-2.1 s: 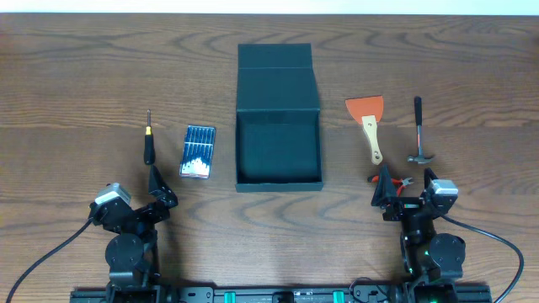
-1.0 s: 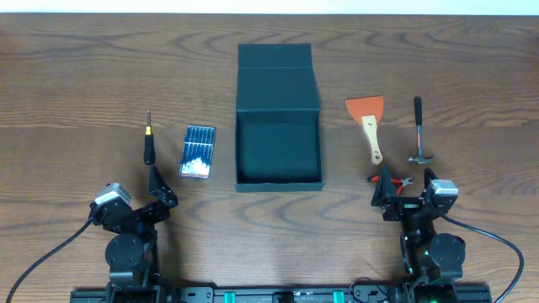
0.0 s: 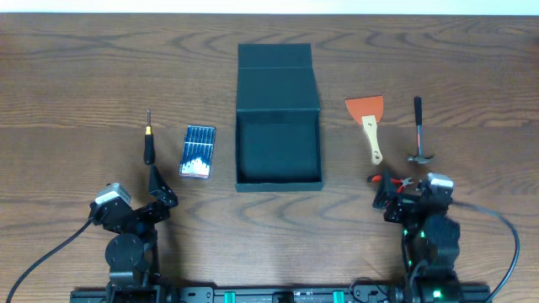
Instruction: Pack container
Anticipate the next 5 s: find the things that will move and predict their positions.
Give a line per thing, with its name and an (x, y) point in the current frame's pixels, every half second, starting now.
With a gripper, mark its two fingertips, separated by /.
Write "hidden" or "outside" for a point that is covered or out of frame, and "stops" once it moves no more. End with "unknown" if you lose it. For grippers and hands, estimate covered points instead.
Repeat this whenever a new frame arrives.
red-handled pliers: (391, 189) (391, 189) (391, 189) (391, 189) (391, 189) (391, 187) (392, 186) (394, 179) stops
robot's right gripper: (385, 172)/(426, 179) (397, 135)/(442, 145) (392, 157)/(432, 173) (404, 168)/(438, 196) (383, 189)/(419, 211) (388, 188)/(420, 213) (391, 183)/(417, 205) (399, 178)/(413, 190) (403, 181)/(408, 186) (399, 180)/(406, 187) (399, 183)/(401, 184)

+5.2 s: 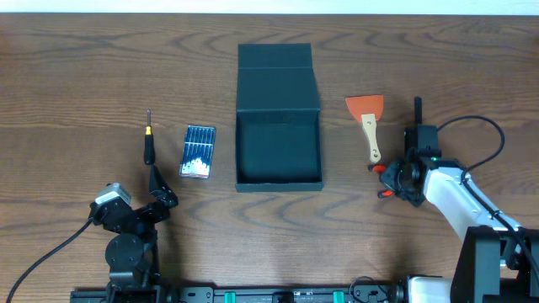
red-handled pliers: (391, 178) (391, 144) (337, 116) (301, 131) (279, 153) (281, 160) stops
robot's right gripper: (395, 184)/(397, 185) (400, 146)/(402, 147) (338, 110)/(340, 111) (293, 135)/(295, 135) (289, 150)/(291, 150) (279, 160)/(302, 156) (259, 118)/(290, 111) (327, 68)/(368, 67) (364, 99)/(405, 97) (359, 150)/(396, 148) (358, 142)/(394, 141)

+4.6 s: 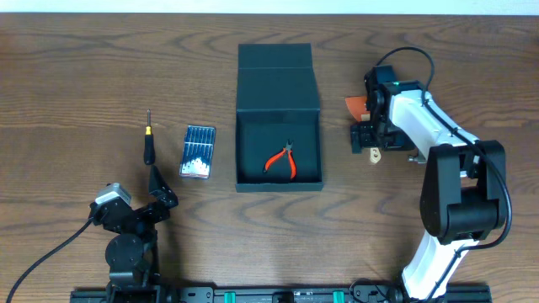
orange scraper with wooden handle: (367, 124) (367, 124) (367, 124) (366, 124) (365, 125) (369, 114) (372, 109) (374, 114) (376, 118) stops
robot's right gripper: (361, 149)/(398, 148) (356, 142)/(393, 140) (355, 148)/(390, 145) (362, 149)/(380, 148) (368, 148)/(374, 148) (370, 146)/(376, 145) (384, 91)/(385, 91) (369, 85)/(388, 82) (373, 117)/(412, 110) (367, 134)/(402, 123) (364, 140)/(399, 129)

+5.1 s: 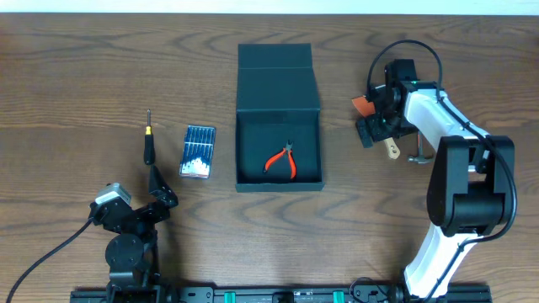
orange scraper with wooden handle: (377, 121) (383, 120) (383, 120) (384, 101) (365, 86) (316, 76) (266, 104) (270, 127) (275, 144) (283, 151) (283, 151)
robot's right gripper: (365, 140)/(398, 130) (388, 137)/(390, 137) (388, 137)/(391, 136) (388, 130)/(391, 129) (385, 94)/(388, 94) (330, 84)/(333, 82) (280, 120)/(283, 118) (285, 142)/(288, 140) (288, 158)/(291, 156) (298, 170)/(300, 168) (281, 173)/(309, 155)

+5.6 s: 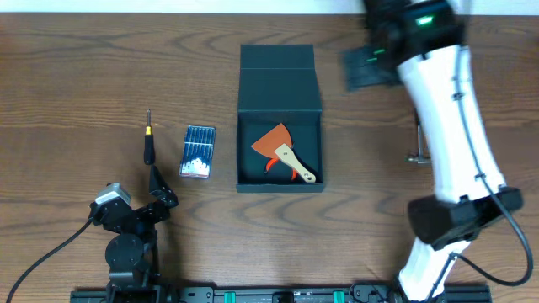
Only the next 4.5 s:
robot's right gripper: (356, 79)/(404, 74) (413, 110)/(460, 114) (403, 151)/(444, 156) (403, 158)/(441, 164) (402, 154)/(440, 156) (401, 157)/(439, 159) (401, 159)/(439, 163) (402, 158)/(439, 162) (405, 157)/(435, 158) (410, 158)/(430, 159)

